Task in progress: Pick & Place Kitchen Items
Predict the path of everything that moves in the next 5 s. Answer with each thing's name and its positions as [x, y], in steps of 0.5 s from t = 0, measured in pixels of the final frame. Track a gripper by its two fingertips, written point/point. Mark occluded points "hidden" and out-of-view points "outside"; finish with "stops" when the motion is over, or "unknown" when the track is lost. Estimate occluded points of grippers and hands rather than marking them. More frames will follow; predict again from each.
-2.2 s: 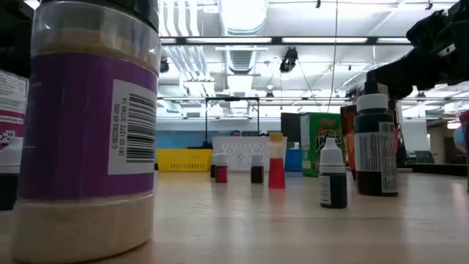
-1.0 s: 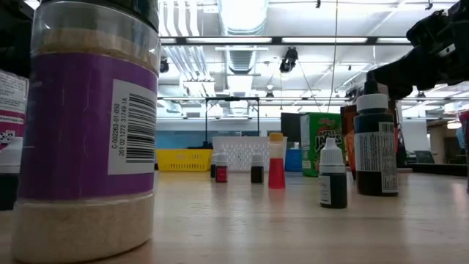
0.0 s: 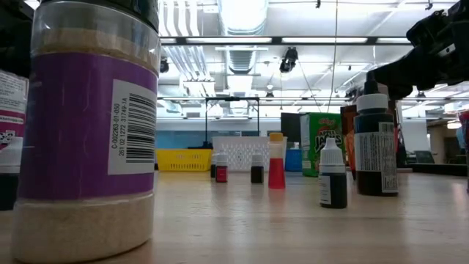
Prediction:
robot's right gripper: [367, 76]/[367, 76] [367, 76]/[367, 76] [367, 76]/[367, 76] [367, 76]/[367, 76] [367, 76]/[367, 76] [367, 76]/[367, 76] [367, 76]/[367, 76] [367, 76]/[367, 76] [367, 76]/[367, 76] [367, 76]/[367, 76] [366, 64]/[366, 64]

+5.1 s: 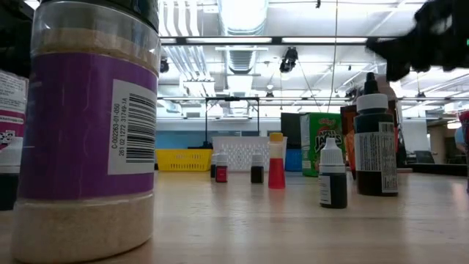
robot's left gripper: [126, 85]/[115, 77] [126, 84]/[116, 72] [119, 16]/outside [123, 25]/[118, 8] [108, 54]/[115, 49] [105, 67]/[117, 68] [95, 88]/[109, 90] [95, 106]/[109, 109] [101, 124]/[114, 127] [101, 135]/[113, 138] [101, 137]/[112, 140]
robot's right gripper: [366, 40]/[366, 40] outside [330, 4]/[330, 4] [315, 23]/[315, 24] [302, 44]/[302, 44] [293, 35]/[293, 35] [295, 42]/[295, 42] [296, 46]/[296, 46] [299, 52]/[299, 53] stops

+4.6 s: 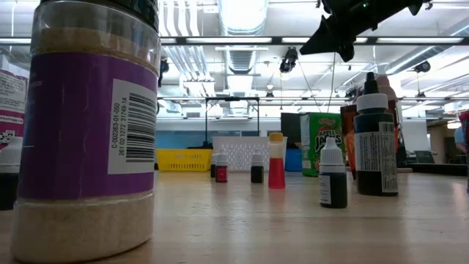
pink cereal box: hidden hidden hidden hidden [152, 100] [203, 77] [226, 99] [232, 111] [232, 124] [229, 142] [232, 147]
robot's left gripper: [100, 136]/[112, 139] [102, 137]/[112, 140] [104, 138]/[113, 139] [106, 135]/[114, 136] [153, 91]/[160, 89] [201, 79]/[205, 75] [224, 95]/[227, 93] [227, 108]/[229, 107] [228, 121]/[229, 122] [227, 135]/[228, 136] [231, 138]/[231, 141]
robot's right gripper: [299, 53]/[299, 53] [300, 56]/[300, 56] [301, 56]/[301, 57] [301, 56]/[301, 56] [301, 56]/[301, 56] [302, 54]/[302, 54] [304, 55]/[304, 55] [305, 54]/[305, 54] [305, 55]/[305, 55] [306, 59]/[306, 59] [306, 60]/[306, 60]

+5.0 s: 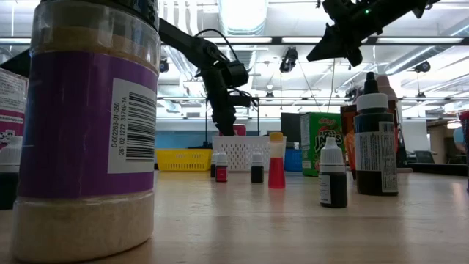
robot's left gripper: [231, 138]/[231, 141] [228, 135]/[228, 140] [229, 101]/[231, 105] [206, 75]/[208, 69] [173, 75]/[174, 67] [167, 67]/[168, 57] [166, 79]/[167, 69] [165, 83]/[164, 73] stops
robot's right gripper: [306, 60]/[306, 60] [306, 60]/[306, 60] [306, 60]/[307, 60] [307, 65]/[307, 65] [300, 60]/[300, 64] [302, 73]/[301, 76] [314, 74]/[310, 78] [330, 76]/[322, 80] [329, 101]/[320, 104] [328, 124]/[318, 124] [319, 124]/[311, 124]

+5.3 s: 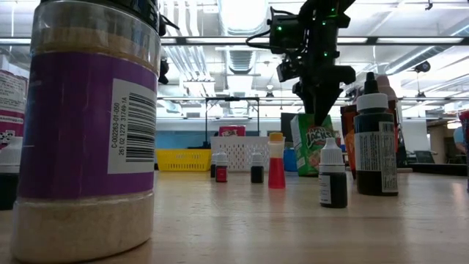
green Apple Jacks cereal box: [315, 144] [318, 144] [320, 144] [319, 144] [315, 136] [301, 110] [282, 83] [275, 81] [268, 111] [264, 130] [262, 147]
robot's right gripper: [318, 128]/[311, 129] [321, 114]/[314, 116] [321, 119]/[311, 120] [321, 133]/[312, 134] [317, 131]/[311, 132] [300, 105]/[297, 106] [280, 72]/[278, 73] [274, 77]/[274, 78] [269, 112]/[269, 112] [262, 134]/[262, 133] [261, 142]/[261, 140]

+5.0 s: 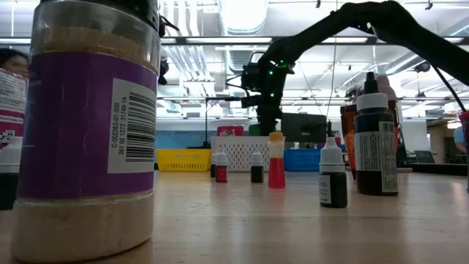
robot's left gripper: [164, 83]/[163, 74] [164, 83]/[163, 74] [154, 89]/[152, 80] [140, 74]/[139, 62] [142, 56]/[142, 40] [142, 64]/[146, 49] [128, 89]/[134, 78] [122, 97]/[128, 89] [115, 98]/[119, 92] [111, 101]/[115, 94] [121, 111]/[126, 106]
robot's right gripper: [261, 142]/[261, 140] [260, 132]/[260, 129] [263, 85]/[262, 87] [269, 37]/[269, 39] [272, 38]/[272, 39] [275, 40]/[274, 41] stops

